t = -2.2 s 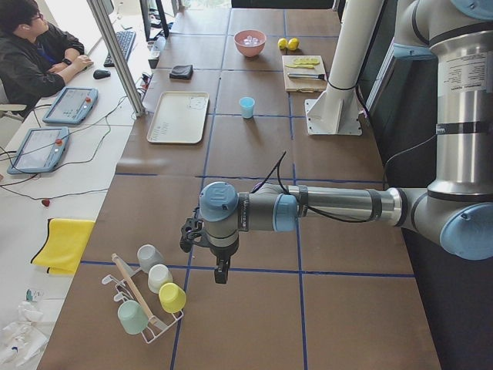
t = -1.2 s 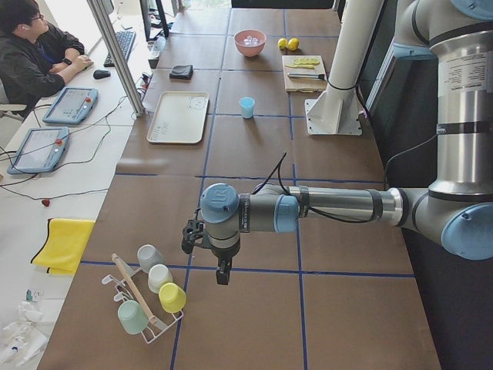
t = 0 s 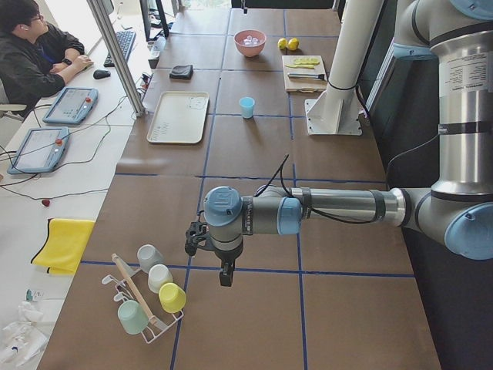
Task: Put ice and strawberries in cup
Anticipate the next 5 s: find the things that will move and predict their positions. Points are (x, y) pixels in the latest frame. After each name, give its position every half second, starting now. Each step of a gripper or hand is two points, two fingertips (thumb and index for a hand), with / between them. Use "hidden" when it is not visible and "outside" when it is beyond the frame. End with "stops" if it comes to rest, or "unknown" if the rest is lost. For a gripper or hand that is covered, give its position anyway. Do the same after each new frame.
clear ice cube: (255, 41) (255, 41) (255, 41) (255, 41) (255, 41) (255, 41) (255, 41) (255, 41) (249, 41) (243, 42) (236, 43)
robot's right gripper: (246, 11)/(244, 7) (248, 28)/(247, 22) (252, 34)/(251, 27) (256, 37)/(254, 30) (257, 39)/(255, 33) (257, 40)/(255, 33) (256, 39)/(254, 33) (256, 39)/(255, 37) (255, 38)/(255, 35) (246, 31)/(246, 29) (236, 38)/(235, 36)

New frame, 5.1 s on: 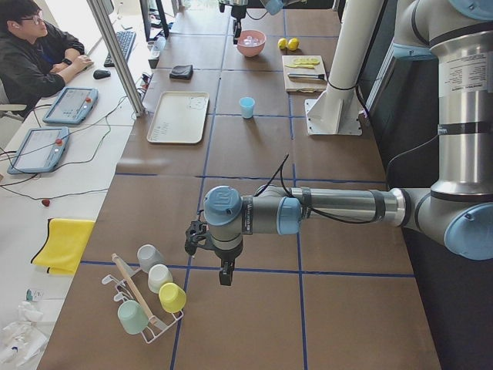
clear ice cube: (235, 43) (239, 73) (245, 95) hidden hidden hidden hidden hidden hidden hidden hidden
robot's right gripper: (236, 42)/(235, 40) (239, 71)/(239, 69) (246, 96)/(246, 92) (249, 99)/(249, 95) (249, 99)/(248, 92) (237, 81)/(236, 71) (233, 60)/(229, 50) (234, 56)/(231, 47) (239, 38)/(234, 30) (249, 27)/(242, 20) (251, 31)/(243, 24)

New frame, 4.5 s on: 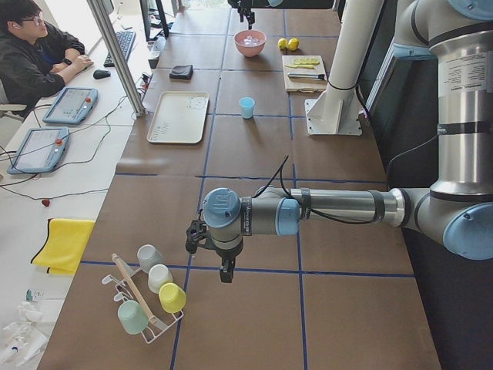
clear ice cube: (250, 39) (250, 39) (250, 39) (249, 38) (249, 38) (249, 37) (244, 35) (236, 31) (236, 53) (238, 80) (241, 88)
robot's right gripper: (250, 27)/(242, 20) (251, 31)/(243, 25) (252, 34)/(245, 28) (254, 37)/(247, 31) (253, 38)/(247, 33) (251, 38)/(249, 36) (247, 30)/(245, 28) (237, 27)/(236, 25) (233, 51)/(232, 49) (238, 79)/(238, 77) (247, 94)/(247, 91)

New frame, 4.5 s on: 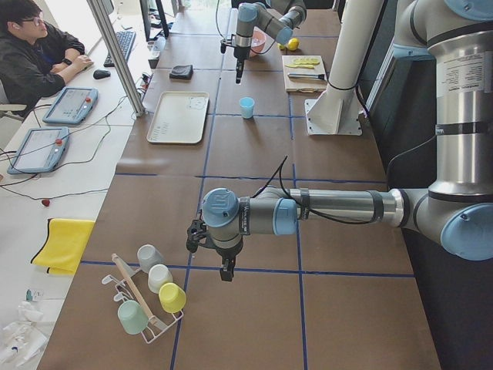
clear ice cube: (238, 82) (241, 89) (245, 96) hidden hidden hidden hidden hidden hidden hidden hidden
robot's right gripper: (238, 81)/(238, 79) (247, 94)/(247, 92) (248, 97)/(248, 94) (248, 98)/(248, 91) (247, 98)/(248, 88) (242, 84)/(242, 74) (242, 55)/(238, 46) (247, 36)/(240, 29) (250, 32)/(242, 26) (249, 35)/(243, 29) (250, 39)/(243, 33)

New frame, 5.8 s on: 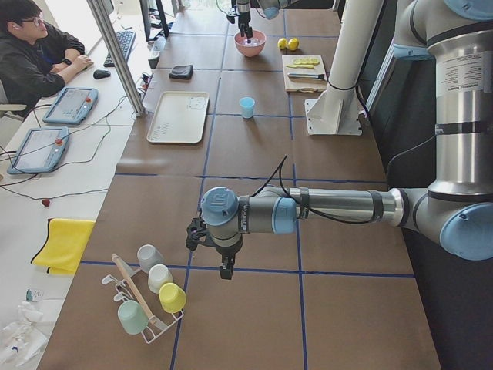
clear ice cube: (247, 42) (247, 42) (247, 41) (240, 36) (234, 33) (230, 50) (237, 72) (242, 89) (246, 103) hidden hidden
hand on the left: (56, 66)/(50, 71) (56, 66)/(50, 71) (56, 66)/(50, 71) (56, 66)/(50, 71) (56, 66)/(50, 71) (56, 66)/(50, 71) (55, 65)/(50, 71) (52, 62)/(48, 68) (49, 59)/(45, 63) (47, 57)/(44, 62) (46, 56)/(42, 60)
robot's right gripper: (250, 41)/(244, 35) (249, 41)/(245, 37) (248, 41)/(246, 39) (244, 34)/(242, 32) (234, 30)/(233, 28) (229, 47)/(229, 44) (237, 72)/(237, 69) (244, 91)/(244, 89) (247, 101)/(247, 98) (247, 101)/(247, 98) (247, 102)/(247, 92)

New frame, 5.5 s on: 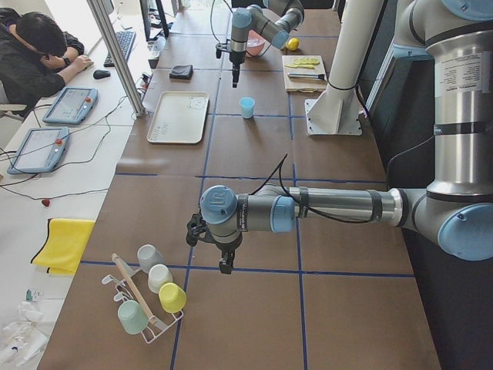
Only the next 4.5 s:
hand on the left: (45, 55)/(40, 59) (45, 54)/(39, 57) (45, 54)/(39, 57) (45, 54)/(39, 57) (46, 56)/(40, 60) (47, 58)/(43, 64) (49, 61)/(46, 67) stops
robot's left gripper: (231, 267)/(237, 239) (226, 263)/(232, 236) (220, 258)/(227, 231) (211, 251)/(219, 225) (198, 230)/(210, 206) (216, 203)/(224, 183) (231, 193)/(234, 176) (237, 202)/(241, 185) (238, 216)/(242, 198) (243, 216)/(247, 198)
robot's right gripper: (236, 86)/(235, 76) (222, 44)/(220, 35) (227, 13)/(223, 7) outside outside stops

